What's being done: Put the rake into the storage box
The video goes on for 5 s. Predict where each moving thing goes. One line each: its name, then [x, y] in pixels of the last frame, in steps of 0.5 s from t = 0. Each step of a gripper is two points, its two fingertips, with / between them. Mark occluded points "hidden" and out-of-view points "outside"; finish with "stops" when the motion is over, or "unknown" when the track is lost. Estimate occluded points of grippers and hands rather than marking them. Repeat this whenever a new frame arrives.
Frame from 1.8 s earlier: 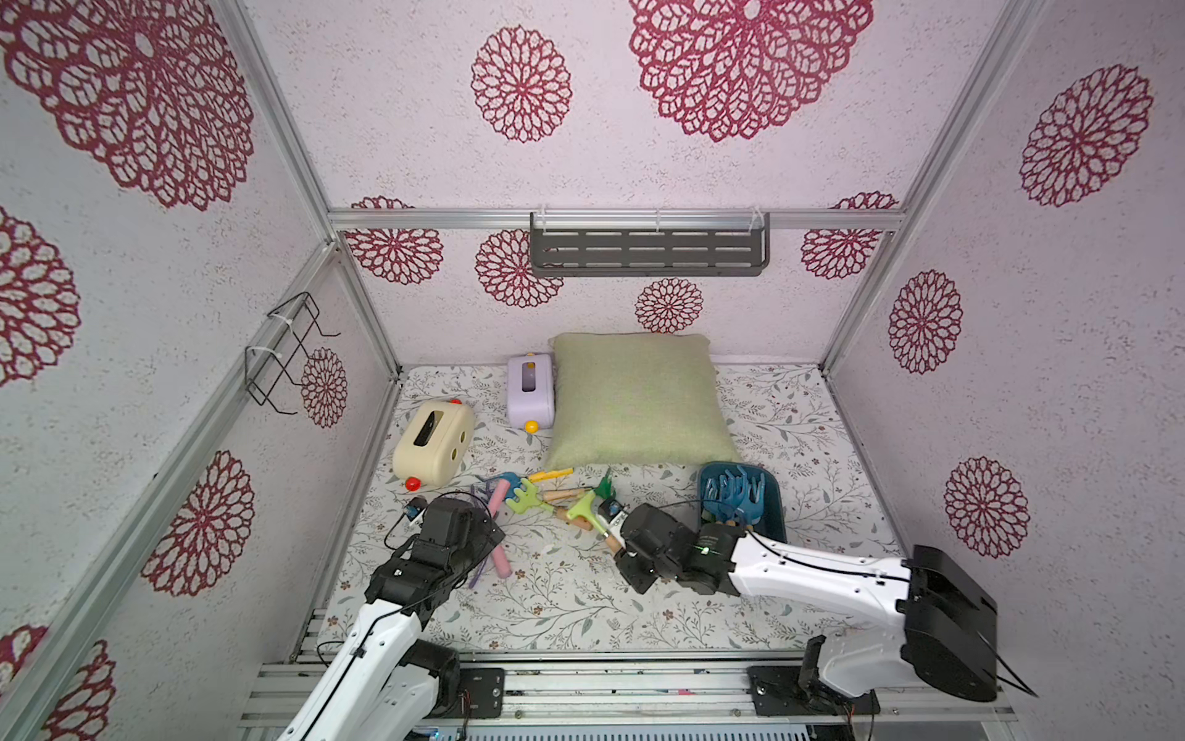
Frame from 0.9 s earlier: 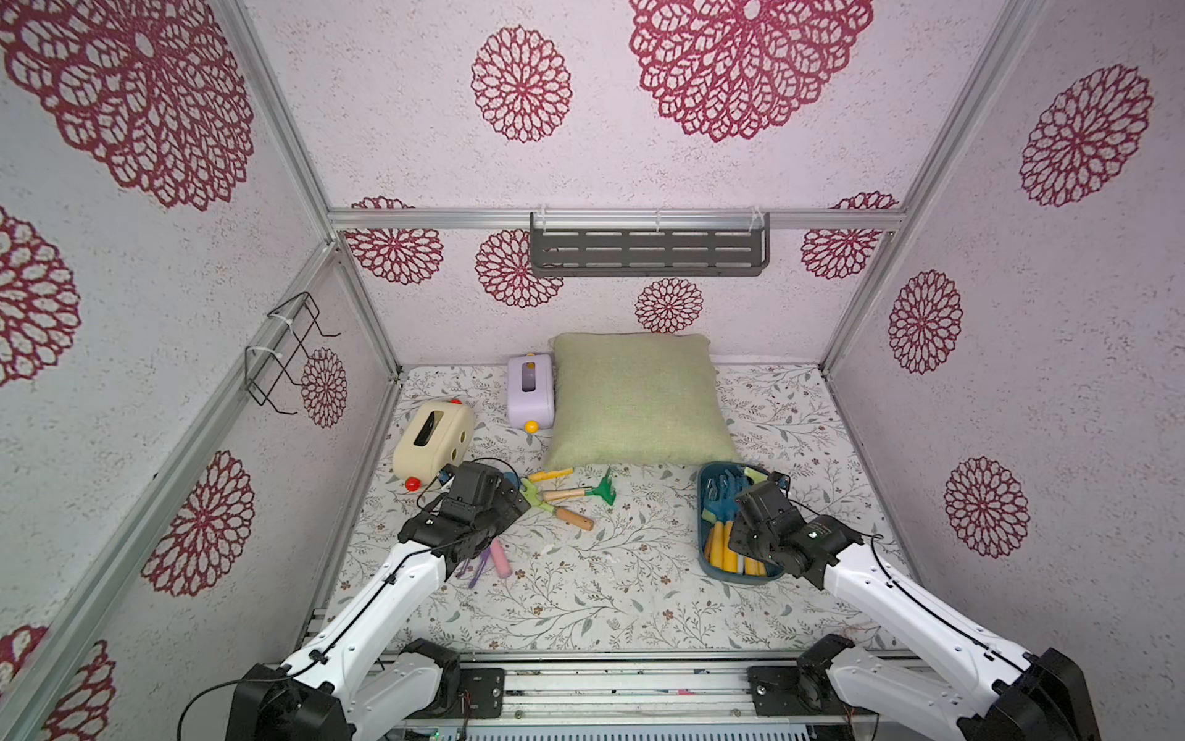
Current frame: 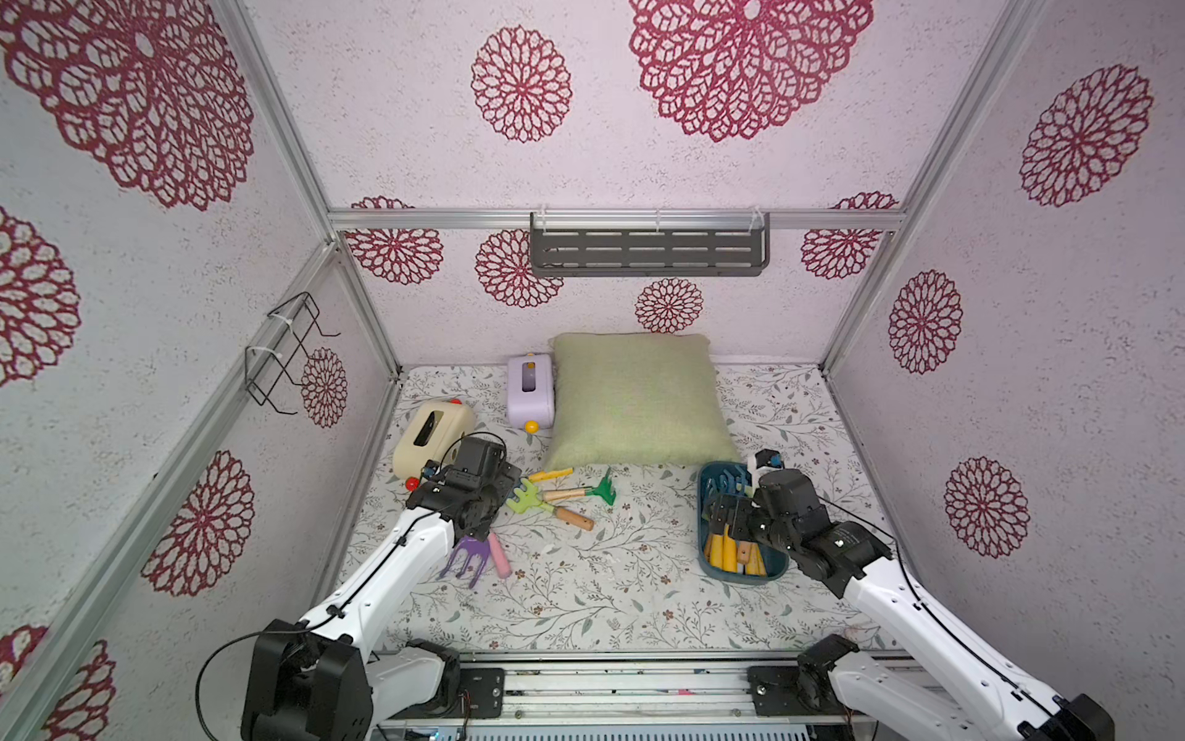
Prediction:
lime fork rake with wooden handle: [552, 508] [552, 508] [552, 508] [553, 509] [582, 527] [680, 479] [734, 495] [744, 511] stops
robot's left gripper: [484, 517]/[508, 472] [475, 564]/[504, 522] [466, 581]/[496, 540] [466, 580]/[495, 539] [465, 580]/[495, 539] [468, 526]/[502, 487] [497, 508]/[524, 468] [500, 510]/[521, 470] [485, 481]/[500, 457] [510, 498]/[520, 488] [547, 536]/[559, 527]
robot's right gripper: [706, 506]/[749, 513] [606, 528]/[637, 510] [569, 528]/[589, 506] [567, 531]/[574, 522] [604, 558]/[612, 549] [682, 517]/[693, 516] [728, 533]/[740, 537] [724, 536]/[749, 545] [714, 518]/[746, 526] [678, 521]/[717, 519] [655, 533]/[692, 529]

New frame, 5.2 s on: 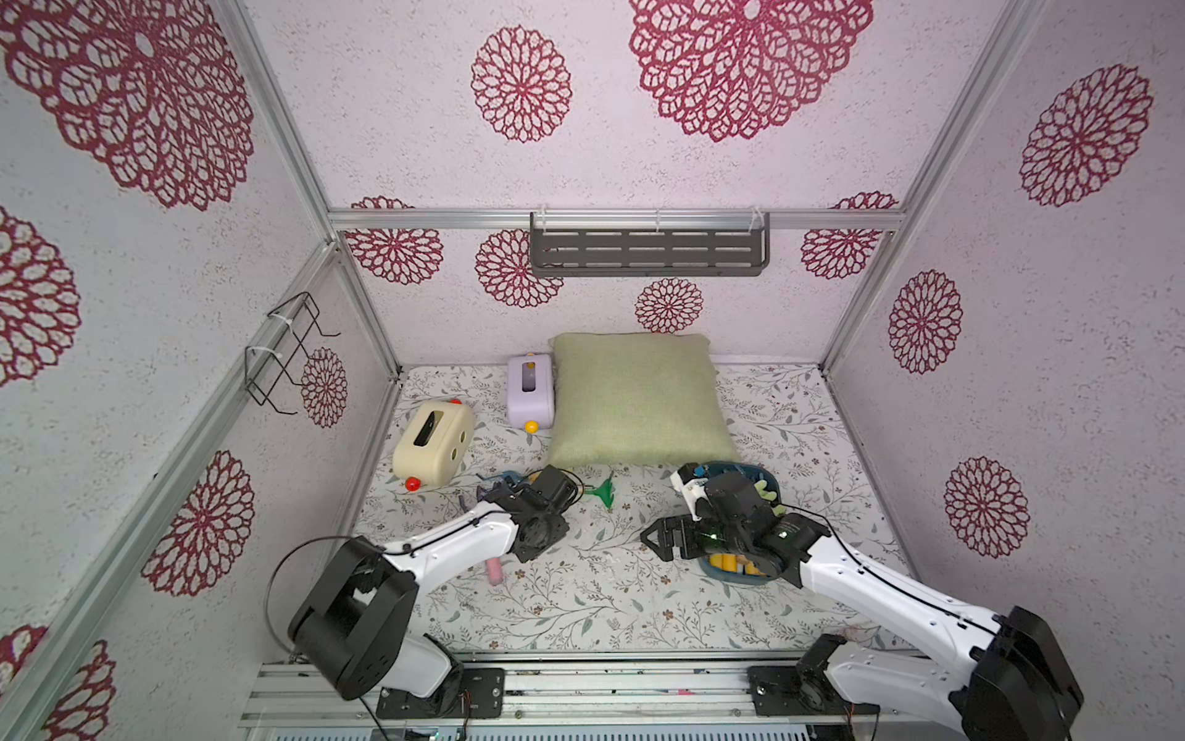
purple claw rake with pink handle: [487, 539] [487, 539] [487, 539] [491, 548] [495, 558] [498, 563] [498, 561] [563, 541] [666, 487] [731, 509] [735, 521]
purple fork rake with pink handle: hidden [478, 528] [472, 530] [474, 553] [476, 577] [476, 594] [471, 603] [471, 604] [472, 604] [472, 609] [470, 615]
blue rake with yellow handle: [524, 482] [524, 482] [524, 482] [525, 484] [525, 486] [526, 488] [526, 489] [558, 498] [621, 510] [631, 513] [631, 513]
robot's left gripper: [538, 542]/[552, 531] [469, 557]/[497, 528] [441, 572]/[468, 535] [429, 582]/[456, 544] [423, 586]/[450, 547] [415, 591]/[441, 550] [416, 597]/[443, 553] [432, 596]/[464, 551] [475, 604]/[512, 565] [495, 614]/[529, 572] [492, 614]/[518, 576]
robot's right gripper: [641, 538]/[678, 531] [557, 523]/[587, 496] [497, 508]/[513, 479] [487, 544]/[495, 520] [507, 550]/[520, 524] [496, 574]/[514, 550] [513, 577]/[520, 569] [563, 554]/[573, 547] [668, 522]/[679, 521] [727, 539]/[739, 542] [731, 542]/[743, 546]

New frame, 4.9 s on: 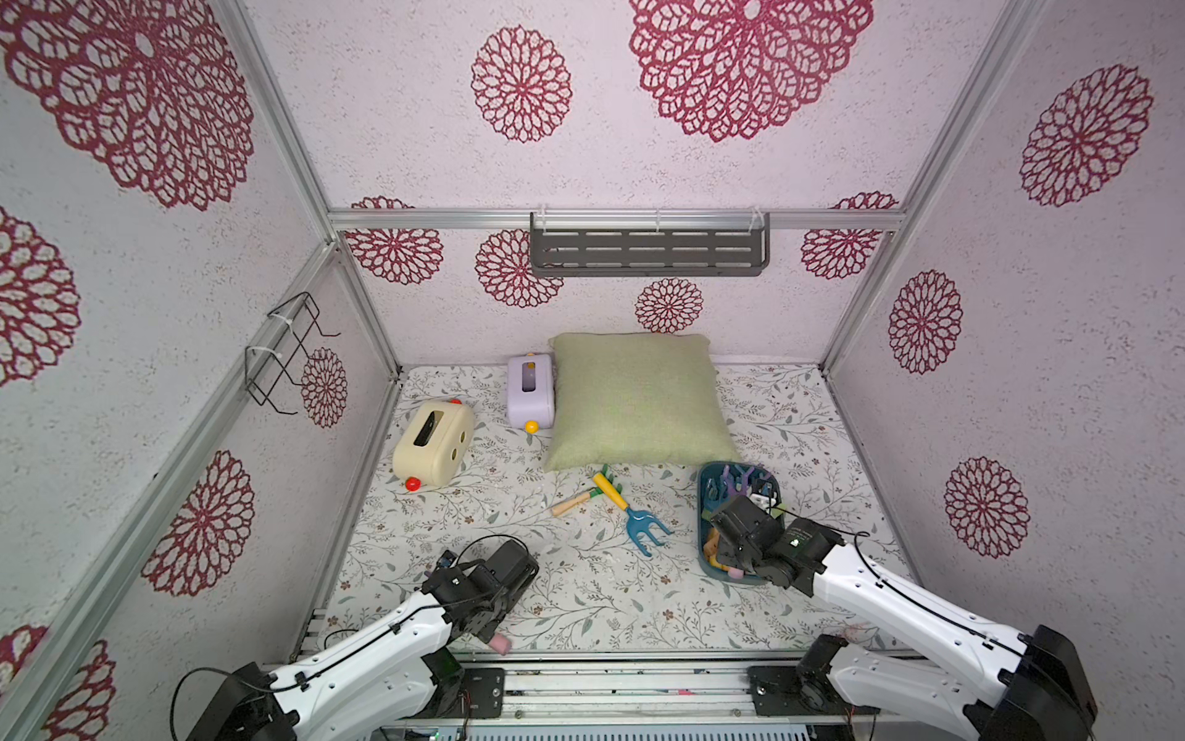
purple fork rake with pink handle: [470, 615] [468, 617] [467, 617] [467, 617] [467, 617] [467, 617] [483, 603] [520, 567] [598, 509] [667, 495] [698, 502]
robot's left gripper: [491, 617]/[519, 577] [493, 612]/[520, 574] [473, 635]/[500, 590] [475, 642]/[498, 595] [476, 635]/[497, 588] [468, 637]/[489, 594] [470, 650]/[486, 622] [520, 586]/[529, 578] [596, 530]/[607, 526] [661, 509]/[673, 509] [693, 519]/[704, 520]
robot's right gripper: [732, 543]/[744, 546] [725, 540]/[743, 544] [708, 519]/[759, 530] [705, 513]/[755, 520] [657, 528]/[702, 521] [653, 526]/[697, 519] [662, 521]/[707, 515] [702, 505]/[752, 510] [730, 501]/[780, 515] [754, 516]/[784, 532] [761, 513]/[785, 527]

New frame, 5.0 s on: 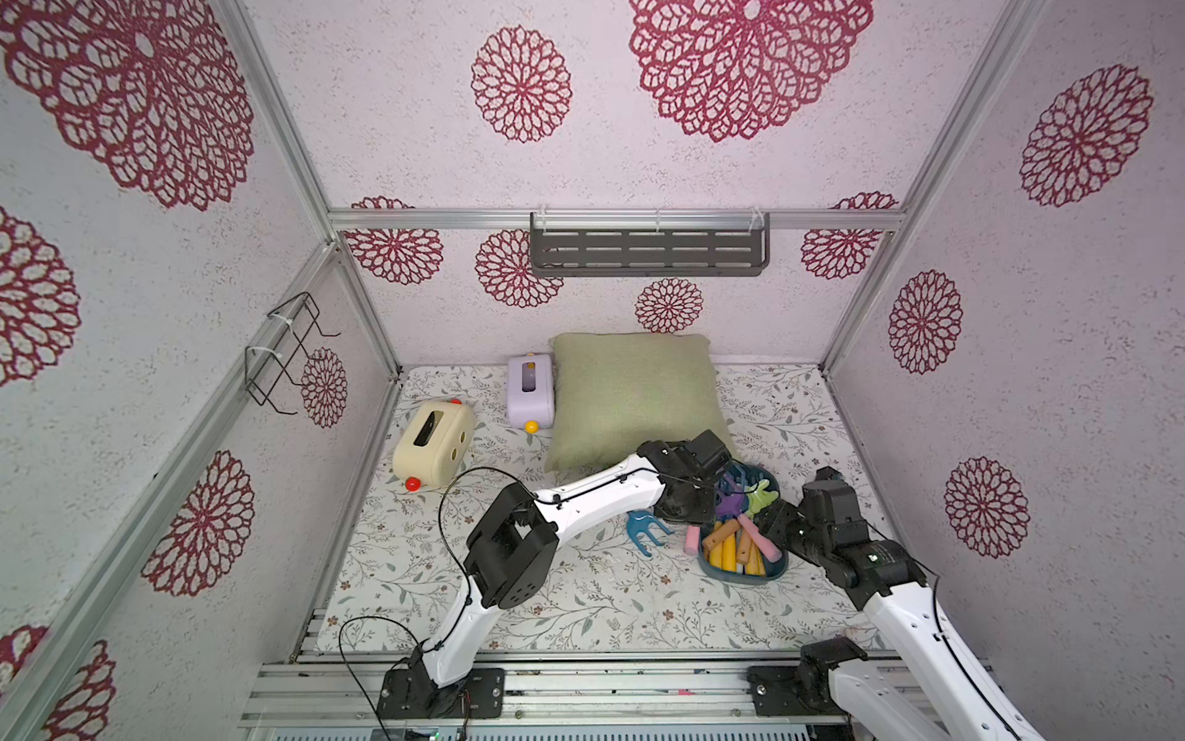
purple fork rake with pink handle: [698, 502] [713, 508] stops
blue rake with yellow handle: [631, 513] [631, 513] [631, 513] [631, 513] [631, 513] [631, 513] [631, 513] [631, 513] [622, 519] [608, 557] [605, 565]
dark green rake with wooden handle: hidden hidden hidden hidden hidden hidden [585, 495] [585, 495] [572, 506] [554, 552] [550, 561]
robot's left gripper: [693, 519]/[704, 520] [707, 526]/[718, 528] [720, 530]/[731, 530] [715, 526]/[726, 527] [700, 517]/[730, 519] [628, 494]/[677, 492] [552, 486]/[596, 475] [520, 510]/[563, 493] [513, 514]/[555, 494] [517, 517]/[560, 498] [534, 534]/[567, 517]
robot's right gripper: [761, 513]/[785, 527] [762, 512]/[786, 527] [760, 516]/[784, 530] [755, 520]/[777, 533] [753, 514]/[778, 529] [722, 504]/[744, 512] [643, 505]/[664, 504] [605, 488]/[626, 482] [585, 507]/[604, 496] [583, 571]/[600, 549] [588, 583]/[621, 570]

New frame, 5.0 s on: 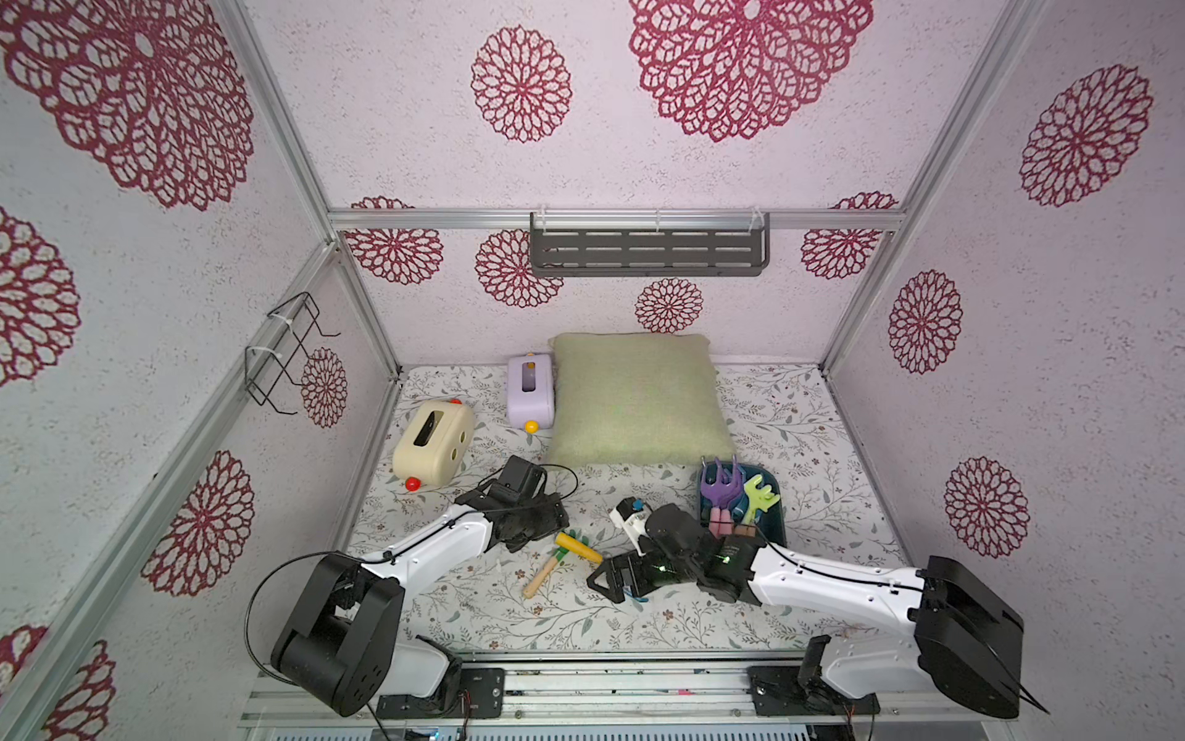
blue rake with yellow handle: [605, 565] [605, 565] [605, 565] [605, 553] [604, 538] [605, 515] [613, 503] [637, 493] [694, 472] [738, 498] [756, 512]
dark green rake with wooden handle: [550, 561] [550, 561] [550, 561] [553, 557] [560, 553] [568, 539] [589, 537] [604, 538] stops
robot's left gripper: [534, 534]/[567, 517] [515, 523]/[547, 502] [506, 533]/[538, 511] [507, 535]/[538, 514] [508, 536]/[539, 514] [505, 538]/[536, 516] [504, 541]/[535, 519] [501, 541]/[532, 519] [505, 543]/[537, 521] [521, 538]/[555, 518] [521, 537]/[556, 516]
robot's right gripper: [588, 583]/[621, 569] [573, 576]/[591, 591] [572, 550]/[588, 571] [573, 530]/[591, 555] [575, 523]/[590, 545] [575, 509]/[589, 531] [584, 505]/[591, 513] [601, 513]/[610, 520] [663, 503]/[674, 505] [733, 536]/[746, 537] [753, 528]/[766, 529]

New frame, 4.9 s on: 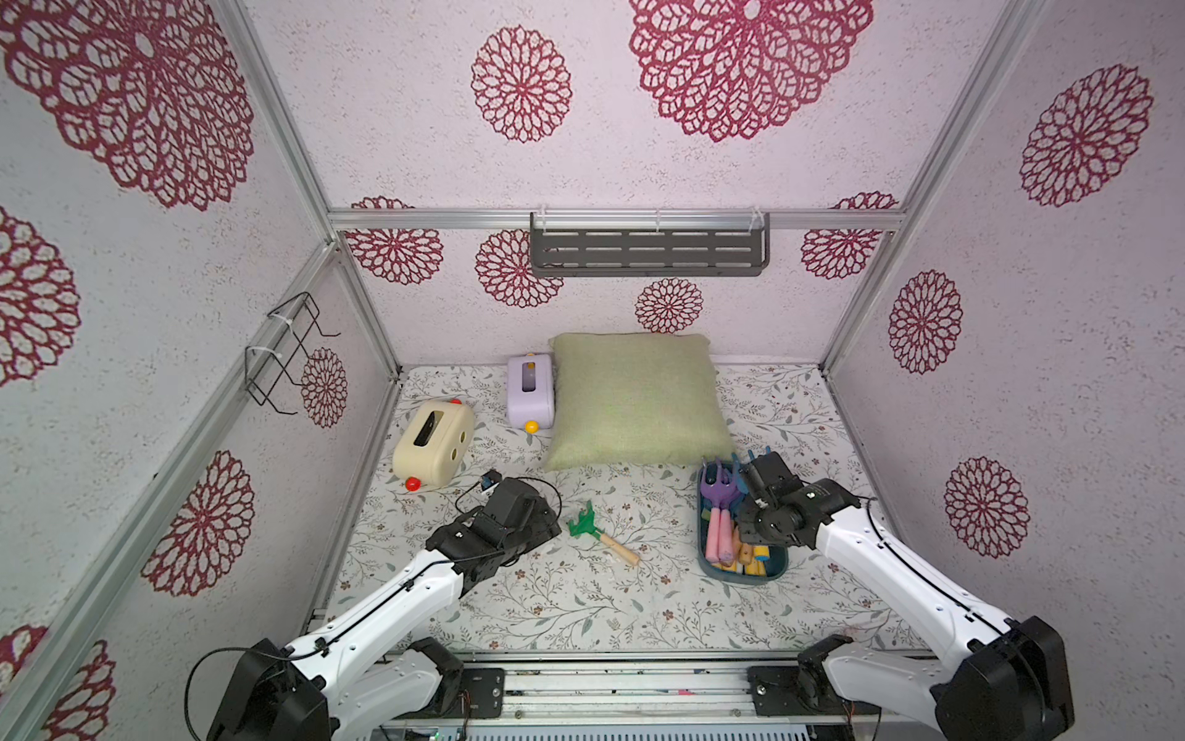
dark green rake with wooden handle: [604, 535] [604, 535] [604, 535] [604, 535] [604, 535] [604, 535] [605, 535] [628, 504] [719, 495] [745, 507] [746, 513]
robot's left gripper: [521, 536]/[556, 516] [523, 534]/[558, 514] [521, 534]/[557, 513] [501, 528]/[540, 502] [494, 539]/[532, 511] stops
robot's right gripper: [752, 529]/[765, 529] [749, 529]/[771, 530] [742, 519]/[771, 521] [671, 519]/[709, 512] [615, 552]/[646, 533] [608, 560]/[634, 538] [618, 561]/[628, 551] [628, 537]/[637, 531] [722, 523]/[732, 524] [736, 542]/[747, 544] [733, 542]/[749, 546]

